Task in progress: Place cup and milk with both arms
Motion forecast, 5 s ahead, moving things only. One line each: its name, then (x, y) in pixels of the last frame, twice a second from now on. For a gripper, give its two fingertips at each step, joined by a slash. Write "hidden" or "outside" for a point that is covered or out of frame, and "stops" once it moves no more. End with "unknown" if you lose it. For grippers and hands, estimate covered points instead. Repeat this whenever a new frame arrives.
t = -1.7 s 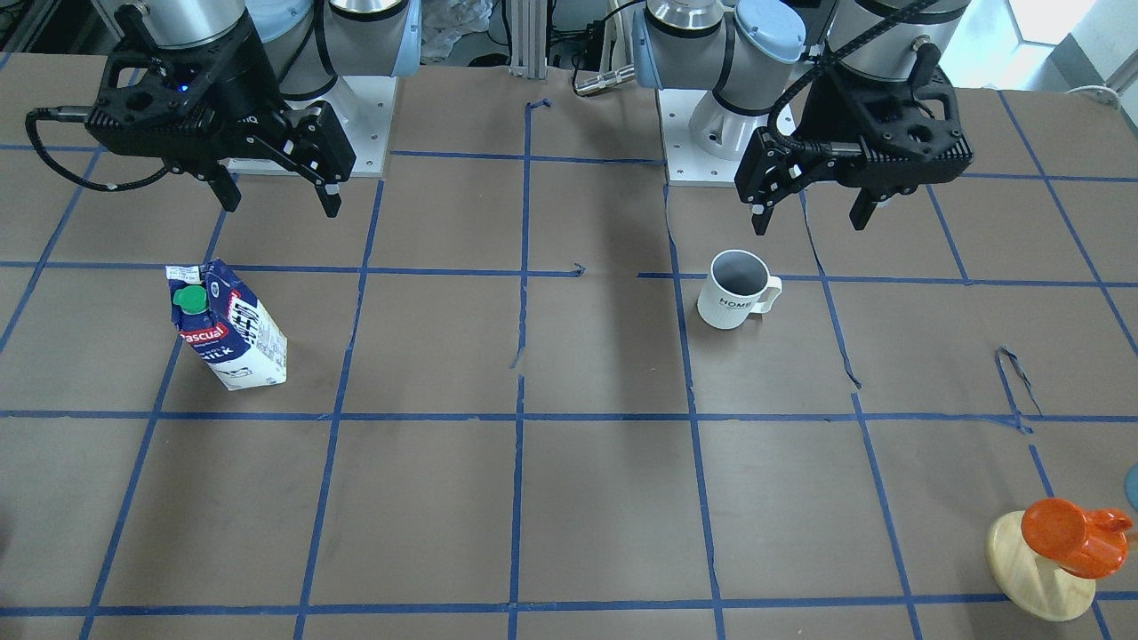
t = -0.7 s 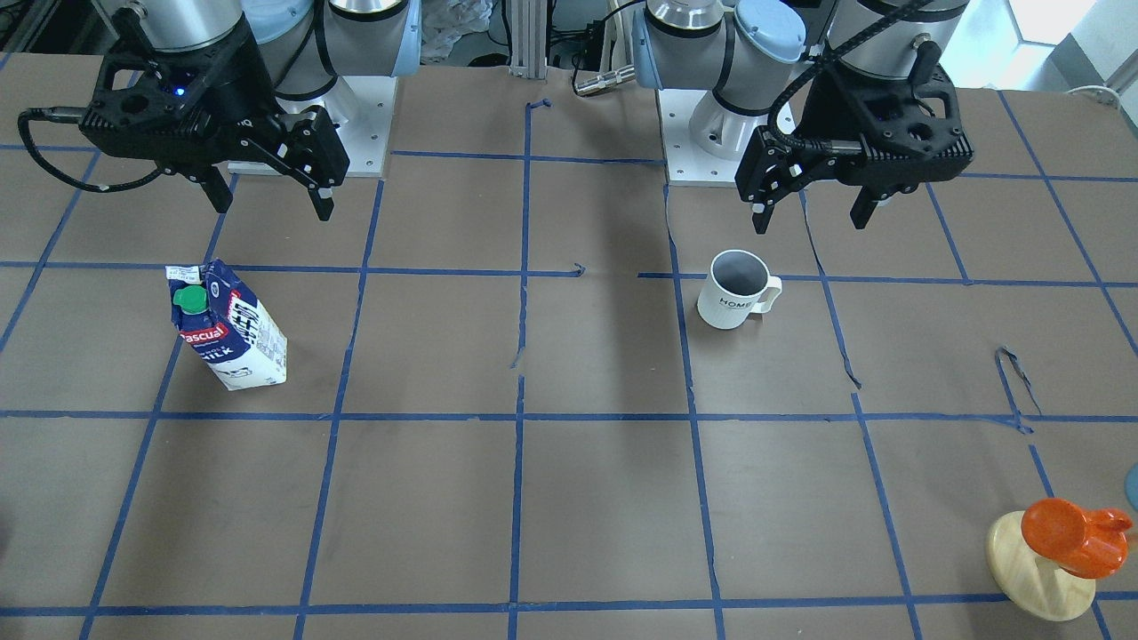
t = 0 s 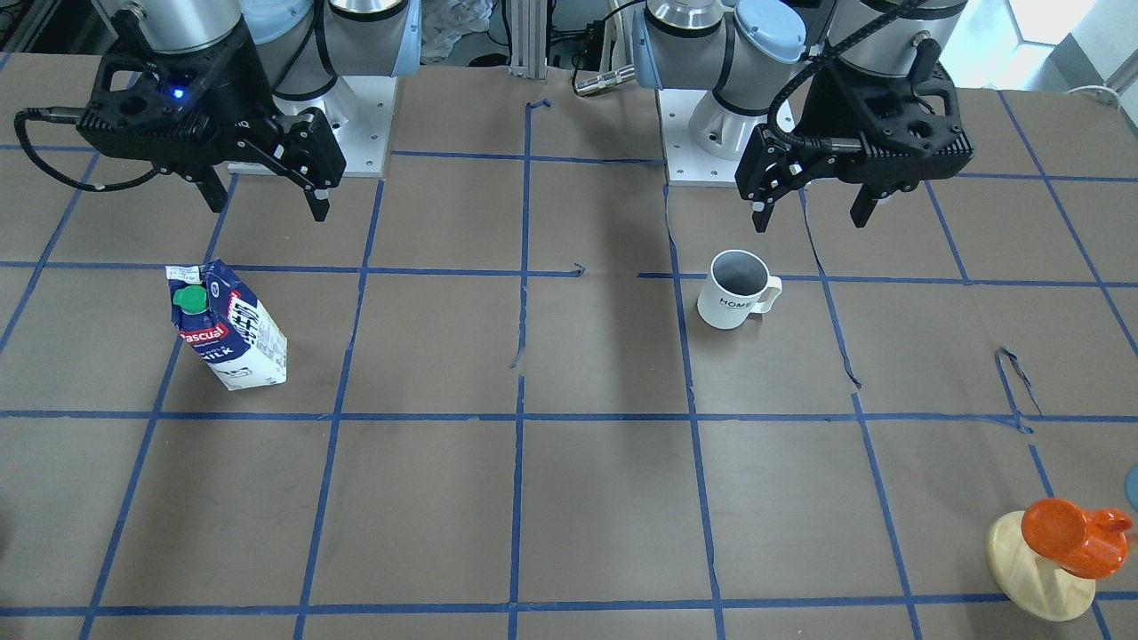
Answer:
white mug: (736, 290) (736, 290) (736, 290) (736, 290) (736, 290) (736, 290) (736, 290) (733, 292) (710, 294) (643, 283) (577, 273)
robot's left gripper: (851, 222)/(761, 227) (850, 220)/(761, 224) (829, 216)/(742, 216) (812, 213)/(729, 212) (766, 216)/(695, 215) (747, 243)/(685, 244) (736, 268)/(681, 266) (713, 277)/(699, 276) (694, 285)/(692, 286) (598, 269)/(596, 269) (520, 257)/(518, 258)
robot's right gripper: (317, 216)/(224, 207) (312, 217)/(219, 208) (312, 217)/(219, 207) (314, 219)/(222, 210) (257, 252)/(168, 240) (200, 274)/(112, 275) (222, 304)/(141, 308) (231, 305)/(152, 311) (238, 301)/(162, 306) (228, 301)/(189, 304) (213, 305)/(183, 307)

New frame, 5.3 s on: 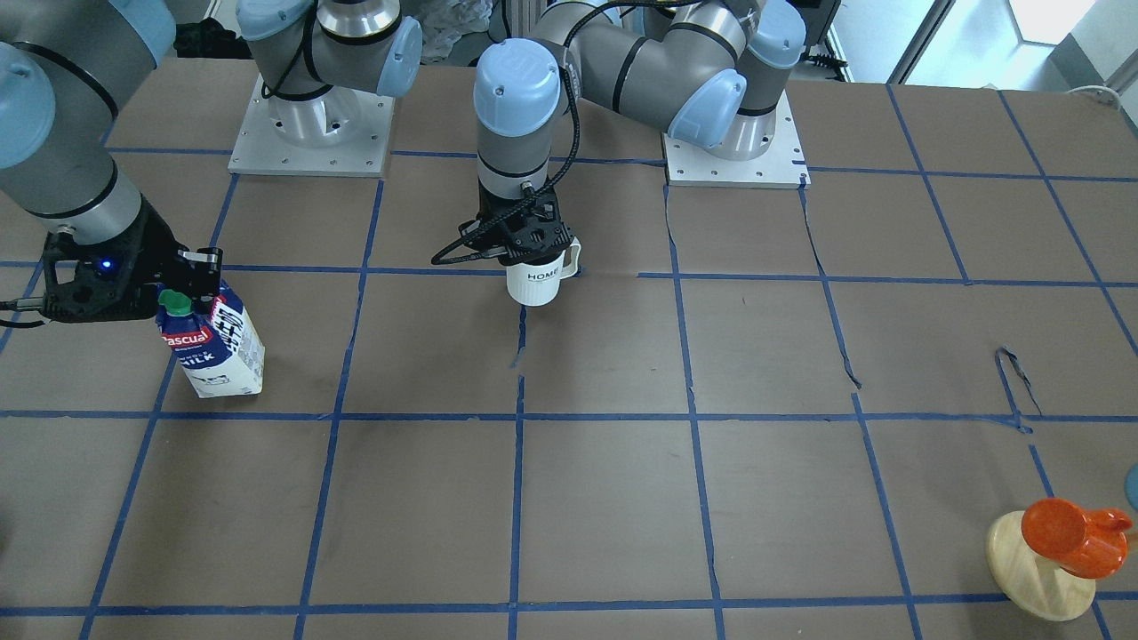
blue and white milk carton: (210, 336) (243, 329) (276, 322) (314, 313) (388, 290) (424, 270) (445, 258) (452, 254) stops
robot's left gripper: (505, 252)/(502, 253) (503, 245)/(492, 248) (541, 250)/(486, 268) (654, 241)/(584, 261) (775, 209)/(695, 215) (803, 219)/(719, 216) (809, 226)/(724, 221) stops
robot's right gripper: (205, 307)/(174, 309) (213, 309)/(181, 310) (267, 298)/(236, 297) (343, 272)/(314, 271) (402, 248)/(373, 247) (437, 233)/(409, 232) (452, 226)/(425, 225) (465, 223)/(438, 223) (476, 224)/(426, 223) (459, 240)/(386, 236) (367, 249)/(286, 234)

